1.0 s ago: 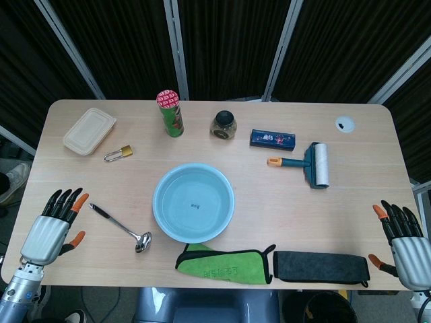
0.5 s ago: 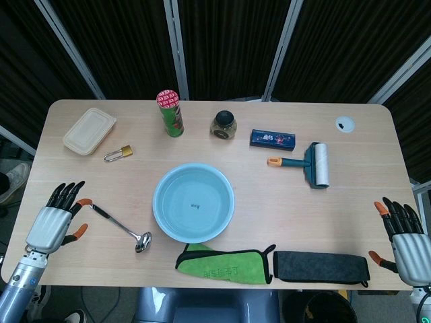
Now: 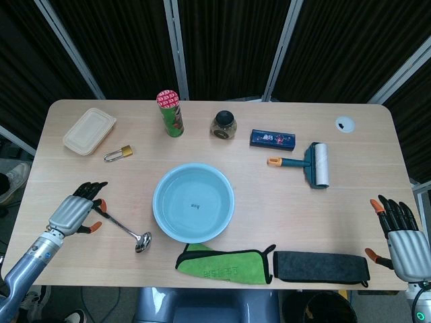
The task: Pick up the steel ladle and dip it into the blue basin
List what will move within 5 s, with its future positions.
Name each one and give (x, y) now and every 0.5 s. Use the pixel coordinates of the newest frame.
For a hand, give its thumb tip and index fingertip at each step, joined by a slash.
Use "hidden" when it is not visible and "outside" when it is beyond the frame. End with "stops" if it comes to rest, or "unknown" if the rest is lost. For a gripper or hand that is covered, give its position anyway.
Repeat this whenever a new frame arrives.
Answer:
steel ladle with black handle: (125, 229) (125, 229) (125, 229) (125, 229) (125, 229) (125, 229) (124, 230) (124, 231) (123, 244) (127, 246) (139, 244)
left robot hand: (100, 223)/(104, 211) (102, 227)/(106, 217) (106, 226)/(109, 217) (106, 225)/(110, 217) (108, 223)/(112, 215) (112, 224)/(116, 215) (112, 225)/(114, 220) (109, 229)/(111, 224) (108, 242)/(110, 237) (112, 245)/(114, 239) (124, 242)/(125, 236)

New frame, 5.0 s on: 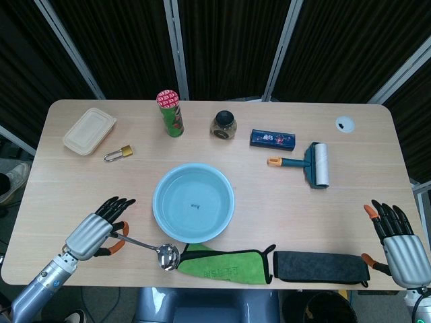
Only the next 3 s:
steel ladle with black handle: (139, 244) (142, 216) (154, 194) (171, 190) (180, 196) stops
left robot hand: (124, 242)/(125, 236) (125, 215)/(125, 209) (137, 194)/(137, 188) (157, 190)/(158, 184) (167, 193)/(168, 187) stops
right robot hand: (362, 255)/(365, 206) (366, 253)/(369, 204) (367, 250)/(373, 201) (376, 247)/(387, 197) stops

